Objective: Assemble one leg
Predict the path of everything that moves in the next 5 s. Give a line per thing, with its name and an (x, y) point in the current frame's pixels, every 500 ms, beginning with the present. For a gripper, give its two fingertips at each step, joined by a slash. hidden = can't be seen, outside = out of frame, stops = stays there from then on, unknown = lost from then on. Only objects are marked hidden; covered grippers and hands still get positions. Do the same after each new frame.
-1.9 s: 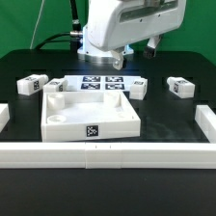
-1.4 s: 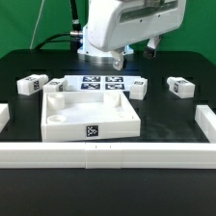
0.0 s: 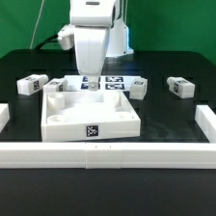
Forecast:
white square tabletop: (89, 115) (89, 115) (89, 115) (88, 116) (85, 116) (90, 117) (110, 118) (128, 119) (135, 120) (157, 123) (161, 125)
gripper: (94, 88)/(95, 76) (94, 90)/(94, 78) (94, 100)/(91, 88) (91, 102)/(89, 92) (90, 97)/(90, 96) (90, 97)/(90, 96) (118, 98)/(118, 96) (133, 99)/(133, 98) (140, 101)/(140, 100) (158, 104)/(158, 103) (160, 105)/(160, 104)

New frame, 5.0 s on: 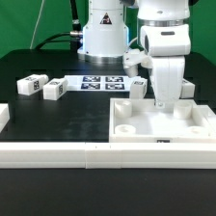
gripper: (160, 105)/(160, 104) (161, 107)/(160, 106) (162, 111)/(158, 102) (163, 113)/(157, 100) (162, 93)/(160, 82) (163, 83)/(164, 73) (153, 82)/(170, 74) (162, 80)/(190, 75) (166, 79)/(196, 76) (165, 75)/(192, 73) (164, 75)/(190, 73)

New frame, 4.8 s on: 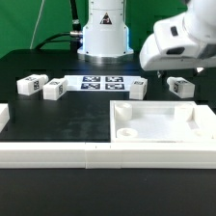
white table leg with tags: (181, 87) (181, 87) (181, 87) (181, 86) (182, 77) (183, 68) (184, 63) (188, 66) (193, 65) (194, 62) (195, 62)
gripper: (165, 76)/(191, 74) (167, 80)/(193, 78) (167, 84)/(193, 82) (168, 85)/(193, 82) (175, 84)/(186, 83) (175, 77)/(187, 76) (176, 60)/(188, 60) (179, 64)/(191, 63) (184, 64)/(196, 62) (186, 63)/(199, 62) (183, 62)/(196, 60)

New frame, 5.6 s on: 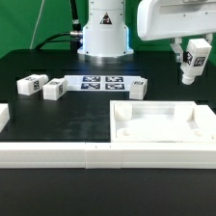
white table leg with tags: (195, 60) (199, 70) (203, 79) (207, 88) (209, 93) (210, 97) (206, 102) (205, 109) (204, 111) (202, 112) (202, 112)
gripper: (186, 60)/(199, 59) (193, 73)/(207, 71) (200, 78)/(214, 76) (199, 90)/(212, 87) (204, 96)/outside (202, 96)/outside (200, 101)/(214, 98) (196, 111)/(210, 108) (194, 113)/(208, 111) (186, 114)/(214, 110) (185, 114)/outside

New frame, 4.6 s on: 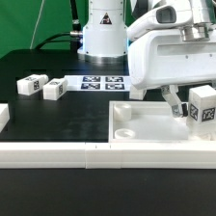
white table leg with tags: (202, 112) (202, 112) (203, 112) (204, 112) (207, 112) (211, 113) (211, 112) (208, 113) (204, 113) stops
gripper: (186, 114)/(214, 109) (185, 114)/outside (193, 94)/outside (195, 103)/outside (198, 104)/outside (207, 99)/outside (207, 99)/outside (200, 101)/outside (193, 103)/(214, 103) (205, 101)/outside (194, 101)/outside

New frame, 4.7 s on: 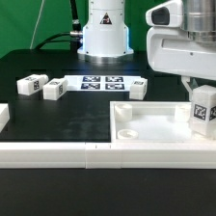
gripper: (204, 101)/outside (192, 104)/outside (188, 109)/outside (191, 112)/outside (199, 108)/(214, 102) (196, 107)/(214, 103) (192, 106)/(213, 105) (198, 104)/(214, 107) (190, 102)/outside (187, 107)/outside (190, 109)/outside

